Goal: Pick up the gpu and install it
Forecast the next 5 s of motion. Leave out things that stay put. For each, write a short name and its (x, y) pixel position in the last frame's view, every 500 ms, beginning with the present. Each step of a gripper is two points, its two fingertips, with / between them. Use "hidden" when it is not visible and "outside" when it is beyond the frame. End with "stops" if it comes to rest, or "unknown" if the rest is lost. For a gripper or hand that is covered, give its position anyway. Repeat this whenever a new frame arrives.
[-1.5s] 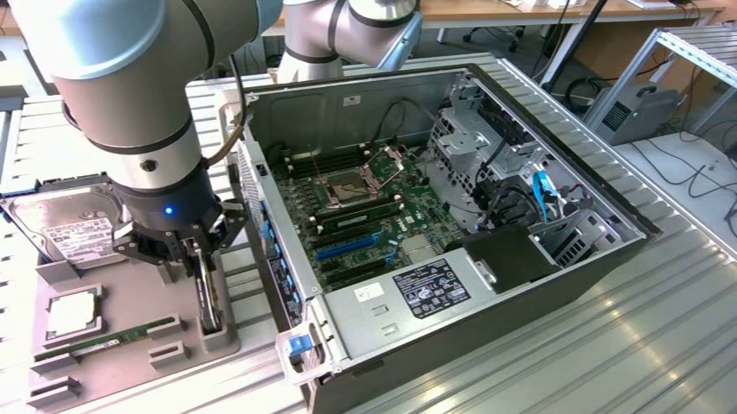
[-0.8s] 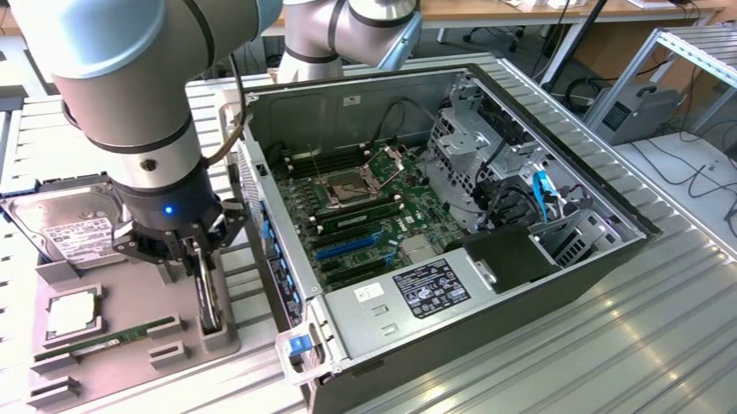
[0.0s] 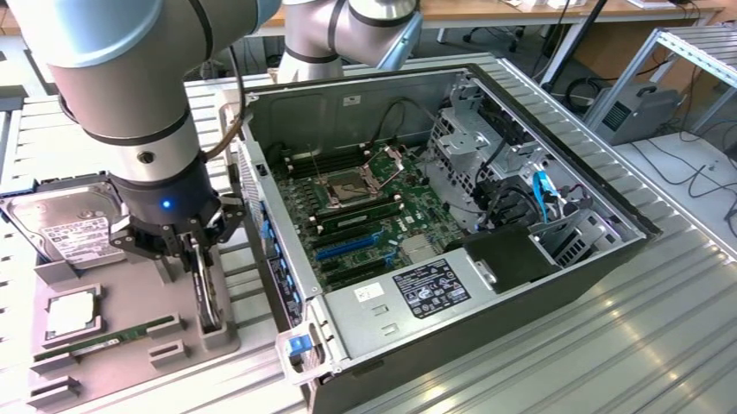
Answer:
graphics card: (203, 277) (201, 272) (200, 268) (199, 265) (198, 263) (197, 261) (195, 253) (190, 236) (185, 217) (178, 191) (171, 171)
gripper: (207, 257)/(192, 261) (206, 253)/(190, 257) (205, 249)/(189, 253) (203, 244)/(187, 248) (203, 242)/(187, 247) (202, 241)/(186, 245) (202, 239)/(186, 243) (200, 233)/(184, 237) (191, 203)/(174, 207) (183, 174)/(164, 177) (177, 153)/(158, 157)

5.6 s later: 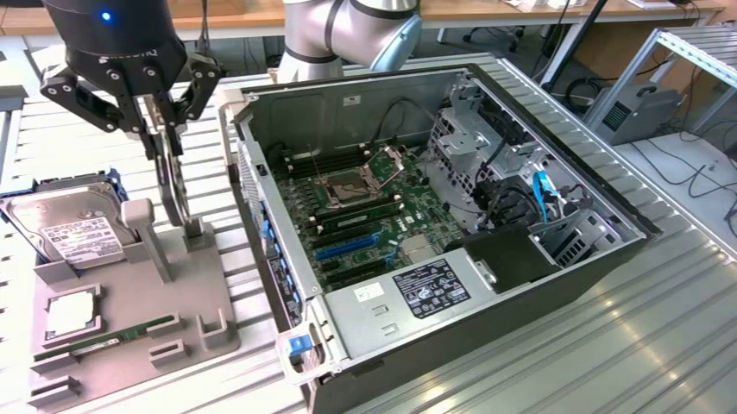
graphics card: (169, 166) (167, 159) (165, 153) (164, 148) (161, 141) (159, 135) (157, 127) (154, 120) (153, 112) (150, 105) (148, 97)
gripper: (175, 149)/(156, 152) (174, 143)/(155, 146) (172, 138)/(153, 141) (171, 133)/(151, 136) (169, 126)/(149, 129) (167, 120)/(147, 123) (165, 114)/(145, 117) (163, 105)/(142, 108) (161, 99)/(140, 101) (159, 92)/(138, 95) (157, 84)/(135, 87)

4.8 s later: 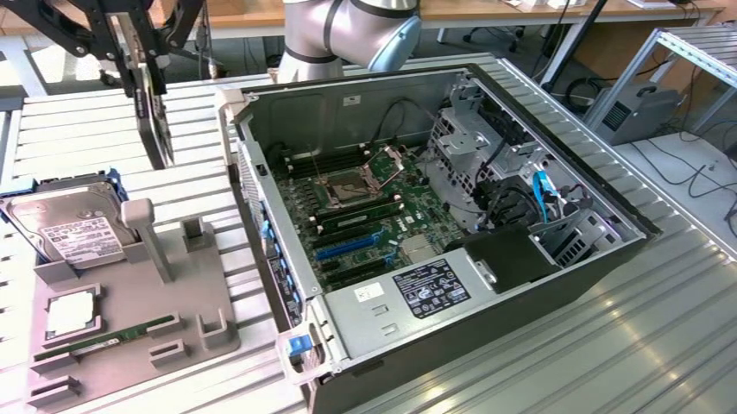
graphics card: (149, 100) (147, 92) (145, 85) (143, 78) (140, 69) (138, 62) (136, 54) (134, 45) (132, 36) (129, 28) (126, 19)
gripper: (157, 87)/(136, 89) (155, 80)/(134, 82) (153, 73)/(131, 75) (151, 64)/(128, 67) (149, 58)/(126, 60) (146, 48)/(123, 50) (144, 40)/(120, 42) (141, 33)/(118, 35) (139, 23)/(114, 25) (136, 14)/(111, 16) (134, 6)/(108, 7)

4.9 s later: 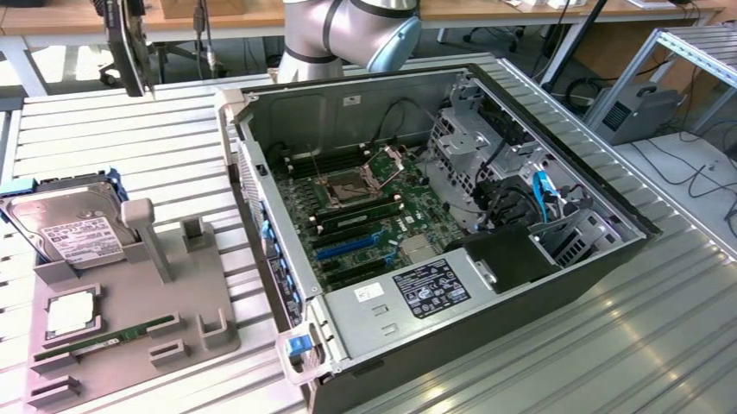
graphics card: (127, 21) (125, 10) (123, 1) (119, 0) (116, 0) (113, 0) (115, 0) (117, 0) (121, 0) (124, 0) (128, 0)
gripper: (134, 7)/(109, 9) outside outside outside outside outside outside outside outside outside outside

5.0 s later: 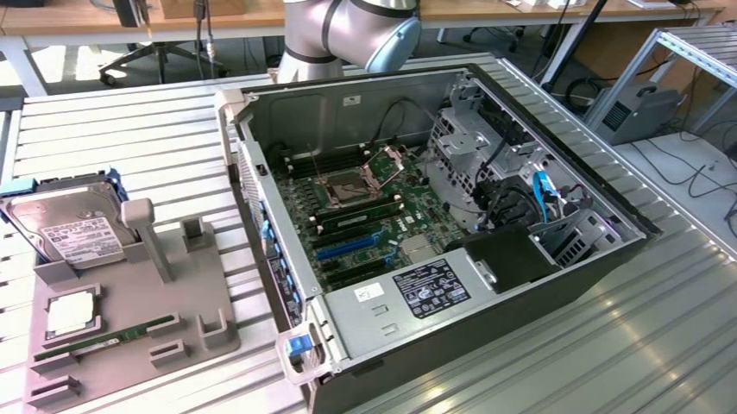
graphics card: (128, 0) (128, 0) (129, 0) (129, 0) (129, 0) (129, 0) (129, 0) (129, 0) (130, 0) (137, 0) (151, 0)

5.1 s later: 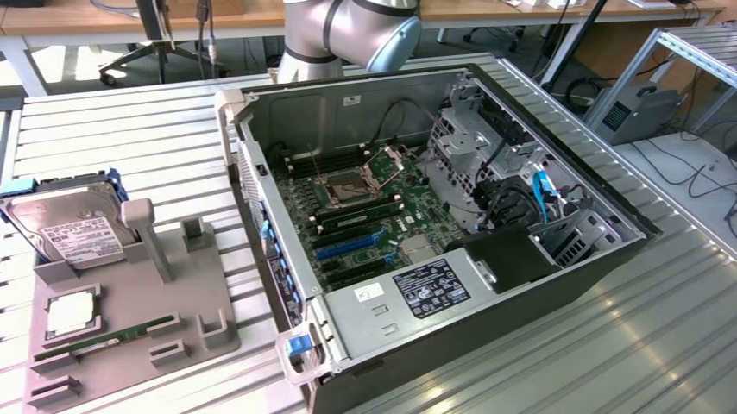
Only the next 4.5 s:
graphics card: (154, 0) (160, 0) (165, 0) (166, 0) (167, 0) (168, 1) (169, 8) (169, 15) (170, 20) (171, 25)
gripper: outside outside outside outside outside outside outside outside outside outside/(150, 1)

